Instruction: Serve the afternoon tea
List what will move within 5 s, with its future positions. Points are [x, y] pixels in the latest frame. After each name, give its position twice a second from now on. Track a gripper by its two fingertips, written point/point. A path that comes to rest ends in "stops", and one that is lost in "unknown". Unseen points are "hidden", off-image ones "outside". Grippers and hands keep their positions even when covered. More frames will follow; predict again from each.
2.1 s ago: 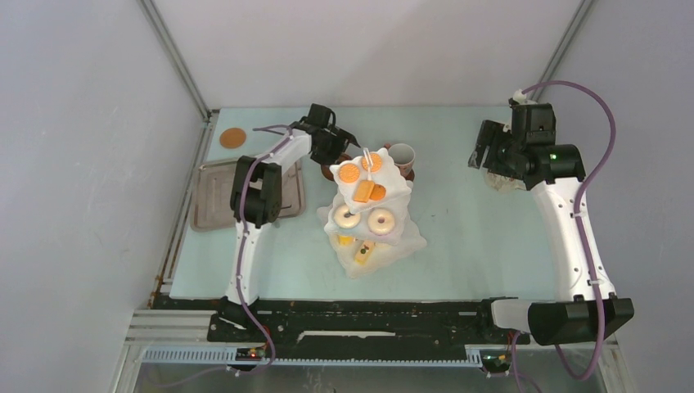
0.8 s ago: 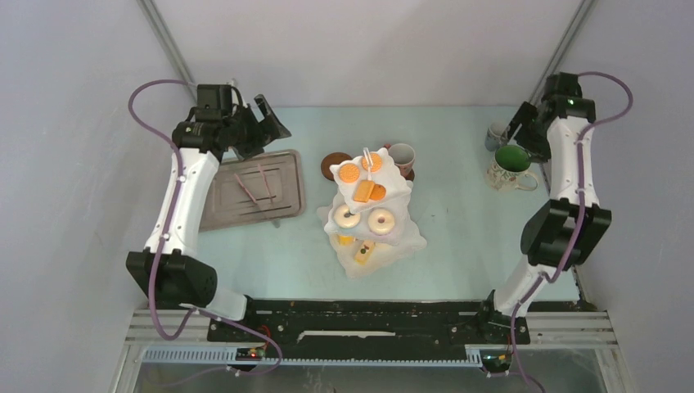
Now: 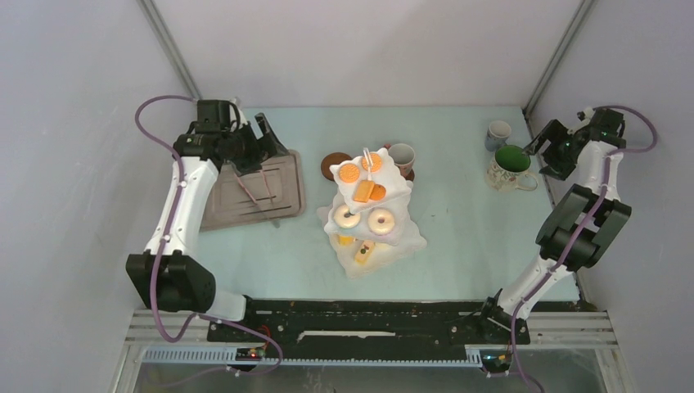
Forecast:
floral mug with green interior: [511, 168] [511, 168] [511, 168] [505, 177] [502, 180] [500, 179] [489, 179] [468, 187] [455, 195] [450, 193] [441, 180]
robot's left gripper: [262, 167]/[286, 152] [263, 167]/[287, 153] [261, 166]/[286, 152] [264, 165]/[288, 151] [265, 163]/[288, 150] [264, 163]/[288, 150] [265, 170]/[289, 156] [268, 171]/[290, 156] [268, 185]/[288, 168] [276, 188]/[295, 170] [286, 180]/[302, 160]
robot's right gripper: [521, 153]/[540, 170] [516, 157]/[535, 172] [514, 158]/[533, 171] [500, 172]/[518, 186] [490, 181]/[511, 193] [493, 190]/[504, 195] [487, 192]/[491, 193] [468, 205]/[472, 205] [458, 215]/[462, 216] [457, 199]/[462, 200] [450, 189]/[454, 189]

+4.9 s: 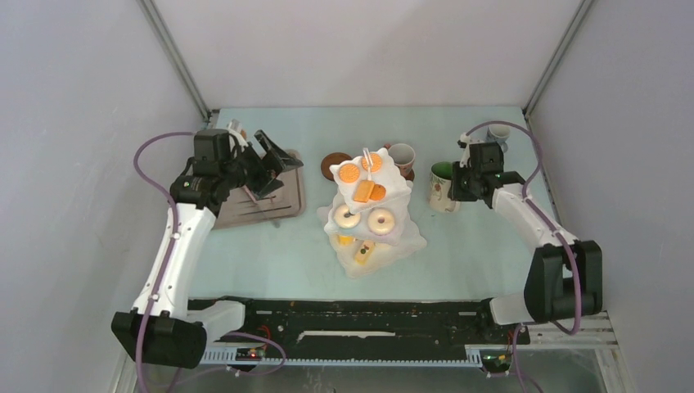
floral mug with green interior: [444, 187] [432, 162] [421, 138] [405, 127] [388, 124] [378, 126] [376, 126] [377, 125] [378, 124] [372, 116] [354, 112]
robot's left gripper: [283, 182]/[301, 163] [289, 168]/[306, 147] [307, 117]/[328, 104] [328, 110]/[347, 100] [342, 114]/[360, 104] [344, 111]/[363, 101] [354, 118]/[367, 111] [360, 121]/[366, 118] [361, 120]/[361, 120] [356, 117]/[356, 117] [332, 106]/[332, 106]
robot's right gripper: [451, 194]/[455, 194] [446, 171]/[450, 171] [431, 145]/[433, 144] [416, 137]/[419, 135] [399, 132]/[401, 129] [390, 133]/[391, 130] [390, 133]/[391, 130] [389, 133]/[390, 130] [386, 125]/[397, 111] [402, 91]/[429, 79] [413, 132]/[441, 129]

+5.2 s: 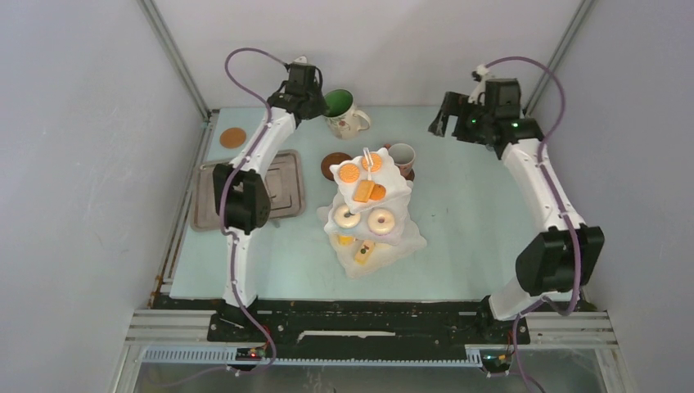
floral mug with green interior: [344, 114] [339, 130] [338, 144] [337, 152] stops
round orange coaster: [232, 138] [232, 138] [232, 138] [232, 138] [232, 138] [232, 138] [232, 138] [232, 138] [234, 138] [248, 137] [282, 138]
robot's left gripper: [325, 109]/[325, 109] [319, 124]/[319, 124] [323, 141]/[323, 141] [322, 143]/[322, 143] [311, 137]/[326, 134] [258, 114]/[278, 102] [231, 129]/[242, 112] [233, 133]/[240, 114] [239, 141]/[242, 121] [257, 139]/[259, 118] [294, 140]/[298, 119]
robot's right gripper: [430, 129]/[459, 134] [439, 143]/[467, 151] [440, 147]/[467, 157] [439, 150]/[466, 160] [437, 150]/[463, 162] [431, 153]/[456, 164] [430, 165]/[456, 177] [435, 164]/[460, 177] [436, 164]/[462, 177] [440, 164]/[465, 178] [446, 163]/[471, 177]

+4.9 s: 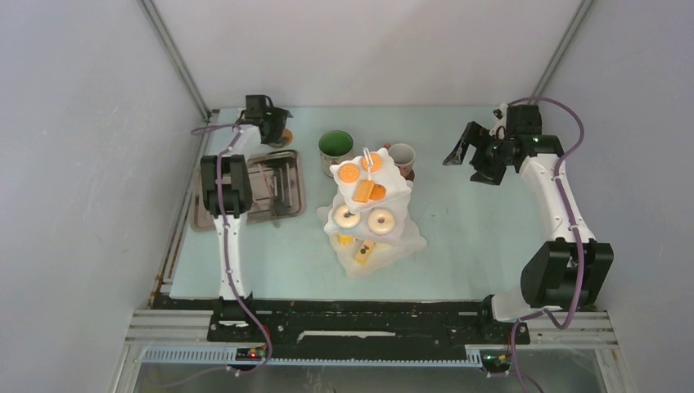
round orange coaster: [280, 138] [301, 142] stops
robot's left gripper: [288, 139]/[292, 119] [311, 144]/[317, 123] [313, 142]/[320, 120] [302, 140]/[315, 121] [289, 162]/[309, 154] [291, 173]/[305, 171] [297, 186]/[302, 185] [293, 198]/[301, 197] [291, 184]/[308, 179] [287, 188]/[306, 181] [274, 193]/[297, 184]
robot's right gripper: [445, 163]/[470, 177] [446, 164]/[472, 177] [448, 166]/[475, 179] [453, 166]/[481, 180] [452, 155]/[480, 168] [457, 144]/[486, 157] [482, 122]/[509, 139] [515, 125]/[540, 145] [512, 127]/[528, 136] [507, 131]/[518, 138] [504, 132]/[504, 132]

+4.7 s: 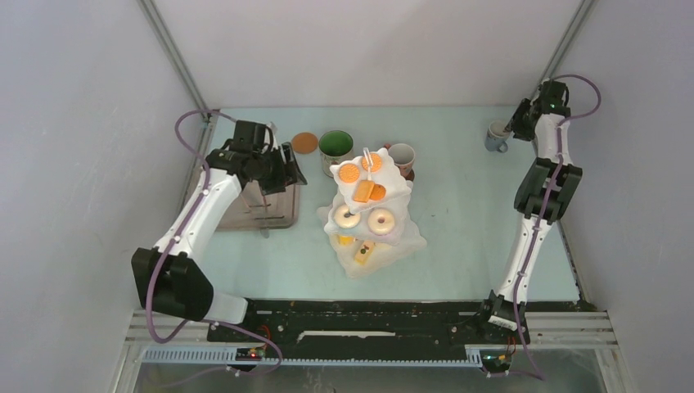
small blue cup: [498, 136] [491, 134] [462, 77] [407, 111] [386, 122] [382, 119] [385, 115] [383, 117] [371, 112] [330, 97] [294, 94]
robot's left gripper: [285, 189]/[305, 182] [262, 184]/[286, 174] [276, 141]/[301, 132] [313, 91]/[346, 90] [313, 95]/[350, 93] [338, 111]/[377, 116] [361, 110]/[388, 114] [367, 111]/[380, 112] [363, 103]/[363, 103] [307, 70]/[307, 70] [285, 98]/[285, 98]
robot's right gripper: [505, 130]/[514, 135] [503, 132]/[504, 133] [477, 70]/[479, 71] [417, 103]/[418, 103] [405, 111]/[406, 110] [390, 106]/[392, 105] [398, 105]/[399, 105] [397, 100]/[398, 100] [379, 95]/[404, 86] [403, 72]/[453, 61] [487, 141]/[528, 149]

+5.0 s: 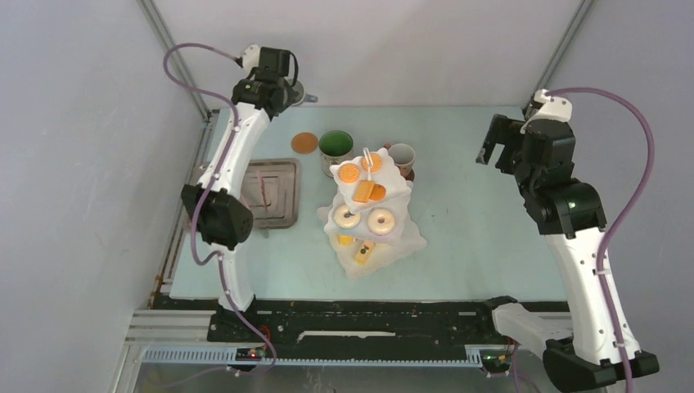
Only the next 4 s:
small blue cup: [294, 94] [299, 112] [303, 129] stops
robot's left gripper: [285, 99]/[285, 99] [296, 128]/[296, 128] [296, 138]/[296, 138] [297, 140]/[297, 140] [297, 142]/[297, 141] [292, 143]/[300, 133] [274, 120]/[294, 101] [232, 115]/[263, 102] [201, 120]/[233, 114]
robot's right gripper: [488, 142]/[528, 151] [504, 158]/[540, 174] [508, 159]/[543, 176] [511, 159]/[547, 178] [511, 159]/[546, 178] [513, 159]/[548, 178] [493, 164]/[531, 174] [483, 180]/[524, 182] [506, 187]/[547, 192]

